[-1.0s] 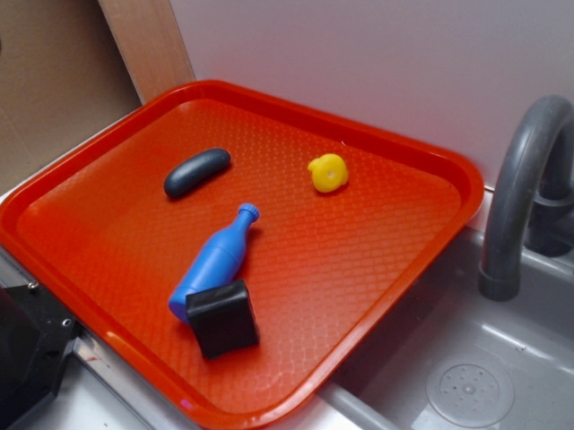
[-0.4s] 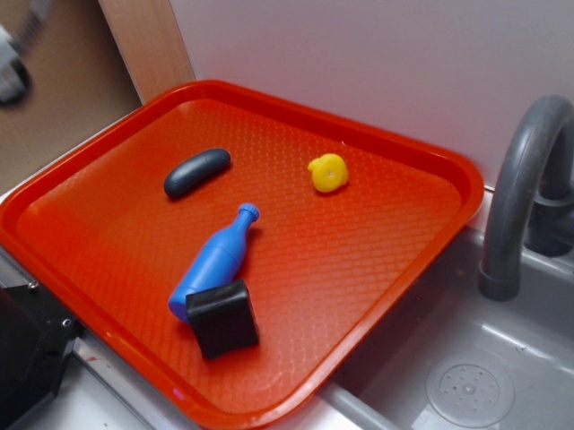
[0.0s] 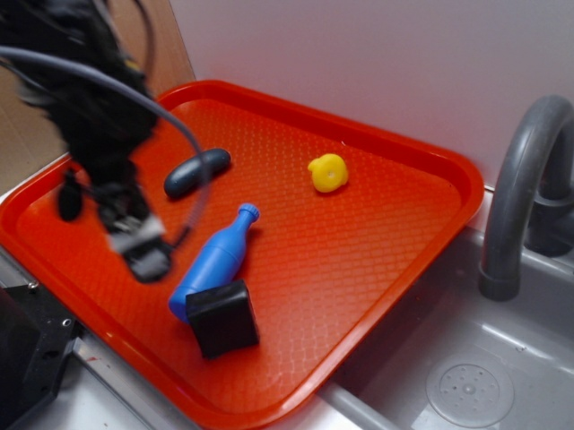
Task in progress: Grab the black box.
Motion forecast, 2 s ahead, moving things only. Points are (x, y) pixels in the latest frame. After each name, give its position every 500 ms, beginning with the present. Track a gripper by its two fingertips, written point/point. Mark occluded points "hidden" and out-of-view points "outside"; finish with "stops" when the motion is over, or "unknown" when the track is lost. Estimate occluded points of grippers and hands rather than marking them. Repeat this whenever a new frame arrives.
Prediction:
black box: (222, 320) (222, 320) (222, 320) (215, 298) (163, 168)
blue toy bottle: (213, 263) (213, 263) (213, 263) (165, 251) (120, 224)
robot's right gripper: (131, 202)/(153, 255) (216, 242)/(223, 296) (225, 286)/(228, 349) (237, 322)/(243, 372) (189, 208)/(198, 239)

